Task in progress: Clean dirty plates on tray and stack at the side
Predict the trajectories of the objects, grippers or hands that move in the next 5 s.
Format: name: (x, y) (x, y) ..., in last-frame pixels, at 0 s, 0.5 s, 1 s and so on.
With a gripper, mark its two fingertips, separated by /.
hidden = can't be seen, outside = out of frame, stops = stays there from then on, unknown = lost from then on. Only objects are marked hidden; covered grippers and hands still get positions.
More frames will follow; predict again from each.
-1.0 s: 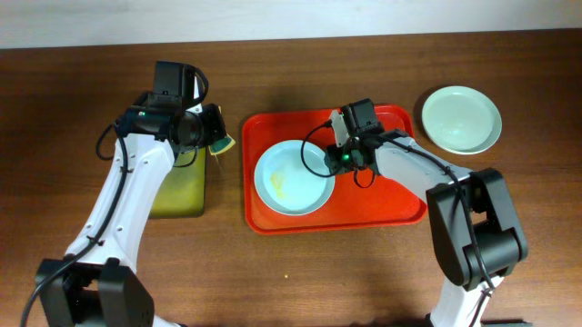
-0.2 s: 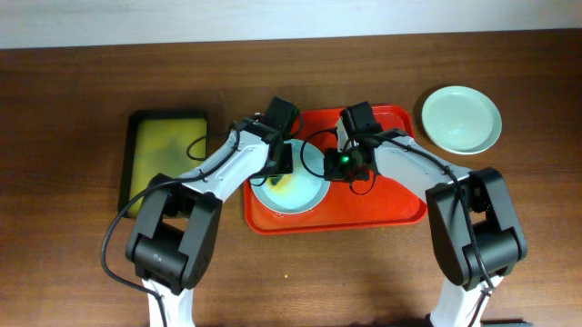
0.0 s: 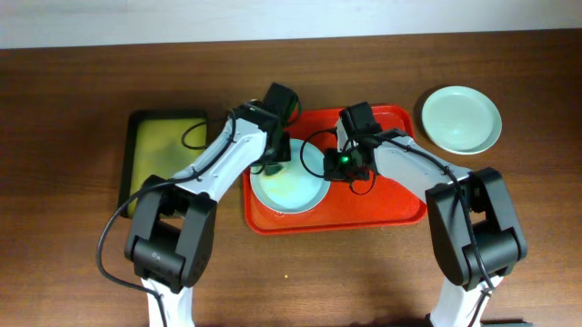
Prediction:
light blue plate: (290, 176) (290, 176) (290, 175) (290, 175) (290, 175) (290, 175) (299, 166) (341, 131) (362, 133) (396, 124) (473, 111)
green and yellow sponge: (272, 167) (282, 164) (289, 171) (278, 177) (242, 171) (173, 161) stops
robot's left gripper: (267, 158)/(267, 158) (262, 178)/(262, 178) (286, 161)/(286, 161) (291, 173)/(291, 173) (253, 153)/(253, 153) (171, 160)/(171, 159) (130, 140)/(170, 114) stops
robot's right gripper: (328, 174)/(328, 174) (328, 174)/(328, 174) (328, 174)/(328, 174) (328, 174)/(328, 174) (328, 174)/(328, 174) (328, 173)/(329, 173) (342, 170)/(342, 170) (340, 104)/(340, 104) (383, 97)/(383, 97) (410, 130)/(410, 130) (510, 128)/(510, 128)

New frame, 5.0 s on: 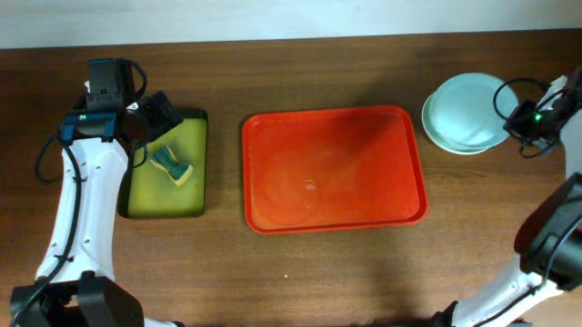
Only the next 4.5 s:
light blue plate: (473, 111) (462, 118) stops
robot's left gripper: (131, 140)/(170, 114) (130, 140)/(170, 113) (131, 140)/(170, 114) (131, 140)/(170, 113) (131, 140)/(170, 113) (131, 140)/(170, 113) (116, 156)/(158, 129) (119, 219)/(165, 200) (138, 208)/(188, 203) (137, 210)/(188, 204)
robot's right gripper: (510, 128)/(510, 128) (473, 130)/(512, 153) (430, 176)/(474, 189) (398, 206)/(444, 194) (407, 193)/(455, 186) (408, 198)/(454, 195) stops

